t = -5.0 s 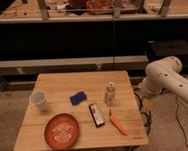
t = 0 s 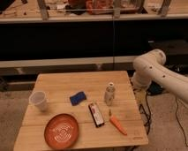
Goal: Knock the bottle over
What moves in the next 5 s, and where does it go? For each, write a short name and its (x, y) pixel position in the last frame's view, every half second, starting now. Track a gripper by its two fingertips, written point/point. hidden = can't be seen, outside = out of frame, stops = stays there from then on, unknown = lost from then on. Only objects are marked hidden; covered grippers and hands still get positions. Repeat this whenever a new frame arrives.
robot's right gripper: (138, 101)/(132, 82) (137, 100)/(130, 81) (135, 99)/(129, 81) (134, 99)/(128, 80) (133, 98)/(126, 80) (131, 98)/(125, 79) (130, 97)/(123, 79) (129, 97)/(122, 79) (128, 96)/(121, 79) (127, 96)/(119, 78) (126, 95)/(118, 78)

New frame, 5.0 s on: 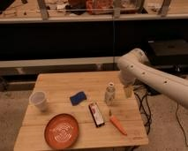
robot's right gripper: (126, 95)/(118, 78) (126, 95)/(117, 78) (125, 94)/(116, 78) (125, 94)/(115, 77) (124, 94)/(115, 77) (123, 94)/(114, 77) (123, 93)/(113, 77) (122, 93)/(112, 77) (122, 93)/(112, 77) stops

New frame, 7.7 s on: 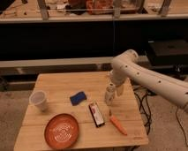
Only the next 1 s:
robot's right gripper: (117, 94)/(106, 78) (115, 92)/(109, 83) (112, 88)/(111, 87)

